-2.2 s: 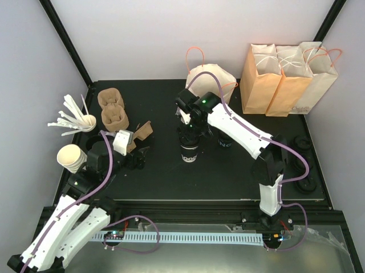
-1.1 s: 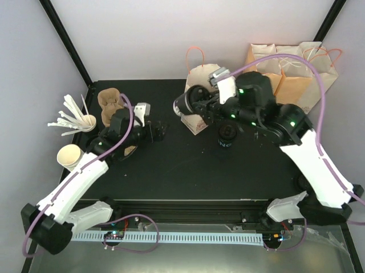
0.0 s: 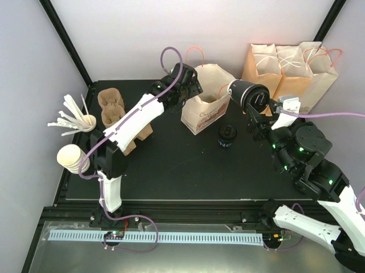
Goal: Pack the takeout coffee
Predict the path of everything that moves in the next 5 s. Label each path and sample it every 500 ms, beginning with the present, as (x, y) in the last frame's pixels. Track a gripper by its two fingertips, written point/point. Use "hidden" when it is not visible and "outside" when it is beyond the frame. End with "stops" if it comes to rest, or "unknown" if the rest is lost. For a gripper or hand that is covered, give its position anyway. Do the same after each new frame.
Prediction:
cream paper bag with orange handles: (208, 98) (206, 99) (182, 111) (168, 137) (167, 144) (166, 144) (166, 146) (167, 150) (169, 153) (170, 155) (171, 161)
black lidded cup, white lettering: (249, 96) (244, 99) (233, 104) (202, 113) (185, 129) (181, 144) (183, 151) (187, 152) (190, 151) (189, 152) (183, 166)
brown pulp cup carrier: (206, 108) hidden hidden (167, 149) (167, 155) (167, 156) (167, 157) (168, 159) (170, 159) stops
left gripper: (198, 85)/(200, 93) (193, 92)/(193, 96) (172, 102)/(171, 107) (147, 140)/(145, 145) (146, 139)/(145, 143) (150, 139)/(148, 142) (152, 135)/(150, 140) (159, 131)/(155, 138) (168, 133)/(164, 138) (166, 131)/(164, 135) (169, 143)/(167, 147)
right gripper: (248, 108)/(268, 100) (243, 110)/(264, 102) (234, 114)/(253, 106) (209, 123)/(220, 106) (191, 136)/(200, 119) (182, 150)/(190, 134) (181, 158)/(188, 142) (185, 159)/(191, 144) (189, 158)/(193, 142) (188, 160)/(193, 144) (179, 174)/(188, 159)

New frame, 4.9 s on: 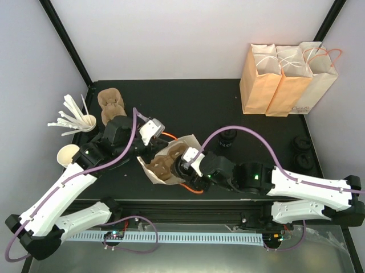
cream paper bag with orange handles: (171, 160) (174, 169) (182, 168) (185, 170) (187, 171) (187, 170) (191, 169) (195, 168) (194, 167) (192, 166) (191, 165)
black lidded cup, white lettering: (183, 166) (181, 167) (178, 159) (184, 162) (187, 165) (188, 166) (193, 164) (198, 162) (198, 160) (197, 159) hidden
brown pulp cup carrier: (169, 161) (172, 164) (178, 165) (180, 163) (183, 162) (185, 160) (187, 160) hidden hidden hidden hidden
left gripper: (169, 143)/(167, 146) (173, 146)/(172, 149) (178, 140)/(177, 143) (183, 144)/(181, 147) (186, 146)/(185, 149) (188, 143)/(186, 147) (190, 148)/(188, 151) (192, 152)/(190, 155) (192, 146)/(190, 151) (192, 136)/(188, 143) (180, 119)/(176, 126)
right gripper: (180, 173)/(188, 159) (179, 174)/(187, 159) (175, 168)/(185, 153) (179, 170)/(191, 157) (182, 171)/(195, 160) (180, 170)/(197, 162) (185, 168)/(202, 161) (190, 165)/(207, 159) (190, 164)/(207, 158) stops

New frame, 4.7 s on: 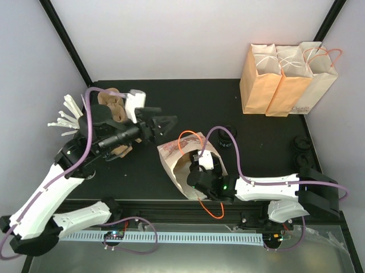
cream paper bag with orange handles: (191, 165) (190, 165) (190, 165) (190, 164) (193, 165) (196, 163) (193, 161) (193, 160) (194, 160) (198, 157) (202, 154)
left gripper: (176, 117)/(173, 125) (183, 120)/(179, 127) (189, 123)/(183, 129) (189, 128)/(180, 133) (190, 128)/(181, 133) (190, 129)/(181, 133) (188, 129)/(180, 134) (189, 129)/(181, 134) (191, 129)/(183, 134) (193, 127)/(185, 133) (195, 124)/(189, 131)
right gripper: (189, 163)/(206, 156) (189, 163)/(206, 156) (189, 163)/(206, 156) (188, 163)/(205, 156) (188, 161)/(204, 151) (189, 160)/(202, 148) (188, 158)/(202, 146) (188, 156)/(203, 145) (188, 155)/(202, 143) (191, 154)/(204, 142) (194, 153)/(206, 140)

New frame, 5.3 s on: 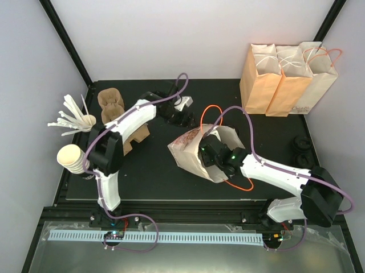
cream paper bag with orange handles: (206, 152) (204, 147) (193, 156) (190, 160) (190, 161) (187, 162) (187, 163) (187, 164) (188, 161) (194, 157) (195, 157)
black lidded cup, white lettering: hidden hidden (200, 148) (197, 152) (197, 152) (196, 152) (195, 153) (195, 157) (197, 153) (202, 151) (202, 151)
left gripper: (196, 121)/(192, 127) (179, 117)/(176, 127) (171, 149)/(168, 154) (170, 160)/(168, 163) (171, 162)/(170, 167) (171, 160)/(170, 164) (172, 162)/(171, 165) (172, 161)/(171, 163) (173, 155)/(172, 158) (175, 148)/(173, 151) (175, 148)/(174, 151)
right gripper: (195, 152)/(206, 139) (189, 151)/(200, 137) (170, 158)/(178, 147) (171, 163)/(179, 152) (173, 162)/(183, 151) (186, 159)/(202, 149) (189, 161)/(200, 148) (207, 160)/(203, 145) (223, 143)/(226, 129) (218, 135)/(241, 138) (218, 133)/(239, 136)

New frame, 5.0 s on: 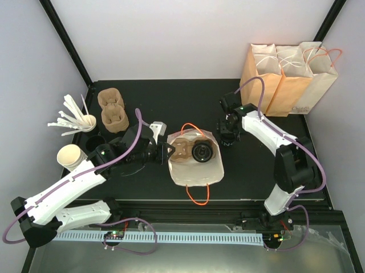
cream paper bag with orange handles: (195, 157) (196, 157) (196, 157) (196, 157) (195, 157) (194, 157) (195, 157) (194, 158) (191, 160) stops
black lidded cup, blue lettering: (228, 135) (229, 134) (237, 124) (227, 136) (207, 156) (192, 164) (185, 161) (183, 157) (181, 155) (179, 156) hidden
left gripper: (175, 148)/(174, 151) (176, 149)/(174, 152) (176, 149)/(175, 152) (177, 149)/(176, 152) (177, 149)/(175, 152) (176, 148)/(175, 151) (175, 148)/(174, 151) (174, 150)/(173, 153) (171, 151)/(170, 154) (163, 144)/(161, 150) (160, 128)/(155, 137)
right gripper: (218, 133)/(238, 135) (219, 132)/(239, 134) (234, 129)/(249, 121) (233, 145)/(242, 128) (214, 165)/(221, 147) (192, 174)/(201, 157) (181, 169)/(193, 155) (177, 165)/(190, 152) (174, 162)/(188, 150) stops

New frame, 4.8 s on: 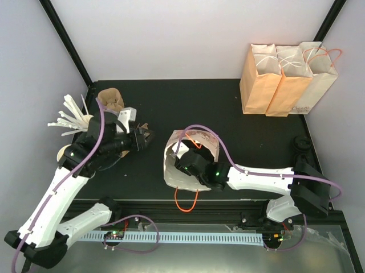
cream paper bag with orange handles: (190, 160) (191, 160) (191, 159) (192, 158) (193, 158) (191, 162) (188, 166) (185, 166) (184, 166) (187, 163) (190, 159)
left gripper: (154, 133)/(149, 143) (171, 119)/(165, 127) (189, 113)/(181, 120) (192, 123)/(183, 128) (183, 132)/(174, 136) (186, 133)/(176, 137) (188, 134)/(177, 138) (186, 136)/(176, 139) (186, 136)/(175, 139) (185, 135)/(175, 138) (183, 133)/(172, 136)
right gripper: (176, 160)/(190, 148) (176, 160)/(190, 148) (176, 160)/(190, 148) (176, 159)/(190, 147) (175, 157)/(189, 145) (171, 160)/(186, 150) (168, 163)/(183, 154) (166, 165)/(180, 156) (165, 164)/(179, 154) (167, 160)/(182, 150) (170, 157)/(185, 147)

